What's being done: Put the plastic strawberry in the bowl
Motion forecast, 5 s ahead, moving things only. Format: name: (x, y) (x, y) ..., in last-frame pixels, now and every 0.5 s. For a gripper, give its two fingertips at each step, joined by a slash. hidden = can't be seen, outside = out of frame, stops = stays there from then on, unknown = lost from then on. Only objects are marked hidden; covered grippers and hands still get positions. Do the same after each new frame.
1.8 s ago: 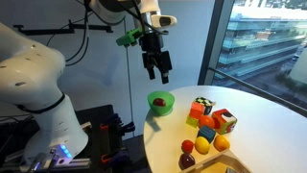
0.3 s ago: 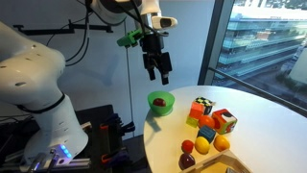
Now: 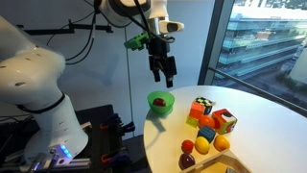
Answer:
red plastic strawberry: (188, 147) (188, 147) (188, 147) (188, 147) (188, 147) (188, 147) (188, 147) (188, 147) (188, 147) (187, 146) (185, 138)
gripper: (169, 88)/(158, 83) (176, 98)/(166, 90) (177, 114)/(168, 102) (181, 129)/(173, 114) (186, 136)/(178, 120) (186, 136)/(178, 121) (187, 142)/(179, 127) (187, 148)/(179, 132) (191, 151)/(182, 135) (188, 151)/(183, 142) (187, 145)/(182, 137)

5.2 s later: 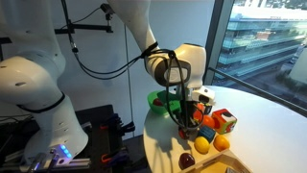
red plastic strawberry: (184, 133) (180, 117) (177, 101) (170, 98) (166, 98) (164, 101) (164, 105) stops
gripper: (186, 139)/(181, 131) (183, 120)/(179, 113) (177, 106)/(173, 100) (170, 102)/(166, 96) (167, 101)/(163, 95) (165, 104)/(160, 96) (167, 106)/(161, 95) (174, 115)/(166, 103) (184, 121)/(173, 108) (188, 113)/(175, 100) (196, 96)/(181, 85)

